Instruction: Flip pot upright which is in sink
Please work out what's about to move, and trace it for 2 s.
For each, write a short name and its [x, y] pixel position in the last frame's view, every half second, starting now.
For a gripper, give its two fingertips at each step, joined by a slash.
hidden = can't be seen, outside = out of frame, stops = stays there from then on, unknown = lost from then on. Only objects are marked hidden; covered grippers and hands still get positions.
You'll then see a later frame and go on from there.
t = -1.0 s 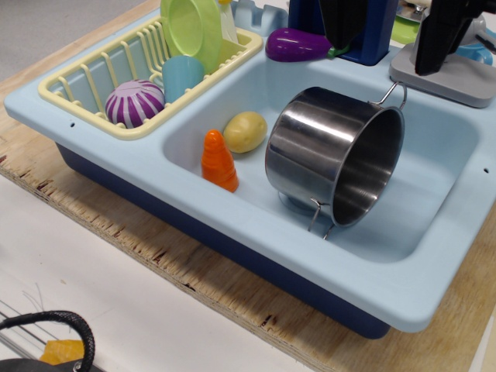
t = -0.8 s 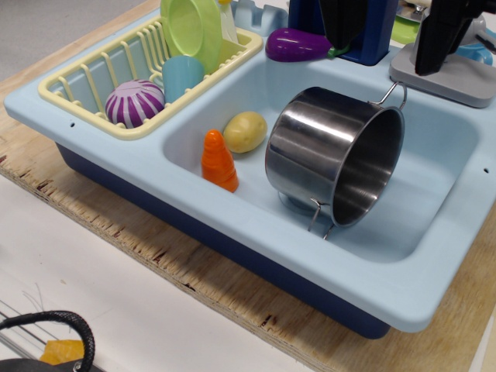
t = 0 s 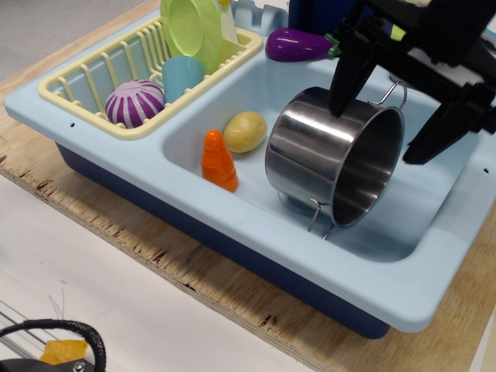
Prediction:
stainless steel pot: [336, 157] [345, 151] [362, 142] [390, 140] [380, 148]
black robot gripper: [336, 115]/[405, 161] [316, 125]/[377, 168] [297, 129]/[350, 167] [316, 128]/[344, 144] [301, 135]/[320, 141]

